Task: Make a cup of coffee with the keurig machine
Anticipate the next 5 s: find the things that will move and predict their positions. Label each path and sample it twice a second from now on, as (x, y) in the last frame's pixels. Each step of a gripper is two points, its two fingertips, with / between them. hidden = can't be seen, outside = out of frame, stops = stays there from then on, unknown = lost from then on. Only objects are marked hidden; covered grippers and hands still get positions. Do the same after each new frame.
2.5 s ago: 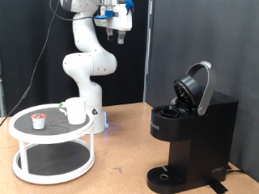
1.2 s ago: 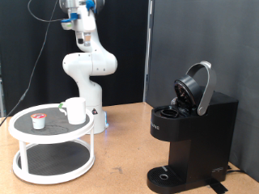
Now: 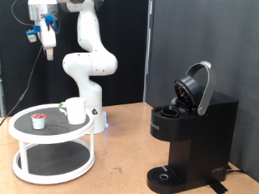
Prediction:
white coffee pod with red top: (38, 121) (38, 121) (38, 121) (38, 121) (38, 121) (38, 121) (39, 119) (39, 116) (39, 113) (40, 107) (58, 95)
gripper: (47, 56)/(49, 59) (45, 68)/(47, 72) (42, 83)/(44, 88) (39, 94)/(40, 100) (38, 105)/(39, 111) (38, 112)/(38, 118) (37, 115)/(37, 122) (37, 117)/(37, 121) (38, 115)/(38, 119) (37, 102)/(37, 105) (55, 93)/(55, 95)

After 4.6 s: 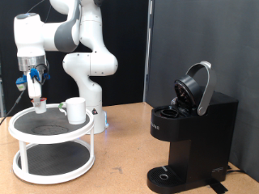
white coffee pod with red top: (40, 105) (63, 92) (74, 90) (103, 80) (120, 75) (137, 70) (158, 68) (164, 70) (165, 84) (165, 94) (165, 103)
gripper: (38, 102)/(38, 105) (60, 91)/(59, 93) (72, 88)/(72, 89) (101, 78)/(102, 79) (114, 75)/(116, 76) (133, 70)/(135, 71) (153, 68)/(156, 69) (160, 69)/(164, 69) (160, 83)/(164, 85) (160, 92)/(165, 94) (160, 101)/(164, 104)

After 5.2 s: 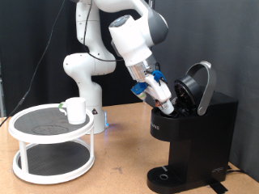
white coffee pod with red top: (166, 106) (168, 108) (169, 109) (169, 109) (169, 109) (170, 112) stops
gripper: (160, 104)/(165, 107) (162, 106)/(166, 109) (161, 106)/(168, 112) (161, 93)/(170, 98) (162, 96)/(171, 104) (168, 98)/(178, 106) (159, 95)/(169, 101) (159, 87)/(167, 92) (159, 66)/(165, 66) (162, 51)/(169, 50) (178, 46)/(186, 43)

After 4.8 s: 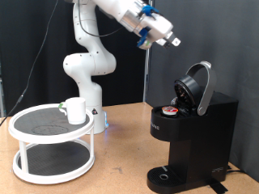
black Keurig lid with silver handle: (195, 88) (195, 88) (195, 88) (195, 88) (195, 88) (195, 88) (195, 88) (194, 88) (190, 90) (185, 94) (180, 97)
gripper: (169, 47)/(176, 45) (190, 45)/(199, 44) (197, 46)/(208, 46) (210, 45)/(224, 46) (218, 50)/(233, 51) (215, 54)/(225, 55) (212, 63)/(213, 63) (206, 60)/(206, 60) (199, 61)/(199, 61) (181, 65)/(181, 65) (165, 75)/(165, 75)

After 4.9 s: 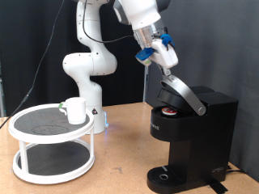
black Keurig lid with silver handle: (180, 96) (179, 100) (178, 104) stops
gripper: (167, 73)/(167, 73) (155, 89)/(155, 89) (150, 106)/(150, 106) (150, 106)/(150, 106) (145, 107)/(145, 107) (146, 96)/(146, 96) (141, 92)/(141, 92) (130, 87)/(130, 87) (122, 85)/(122, 85) (114, 81)/(114, 81) (98, 80)/(98, 80)

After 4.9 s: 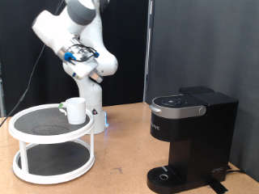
white mug with green-taped handle: (75, 111) (75, 111) (75, 111) (75, 111) (75, 111) (75, 111) (75, 111) (75, 111) (75, 110) (75, 107) (75, 99)
gripper: (102, 81)/(102, 81) (82, 75)/(82, 75) (78, 75)/(78, 75) (68, 76)/(68, 76) (65, 85)/(65, 85) (66, 94)/(63, 97) (65, 99)/(58, 105) (65, 103)/(59, 109) (64, 105)/(61, 108) (63, 106)/(62, 106) (62, 96)/(62, 96)

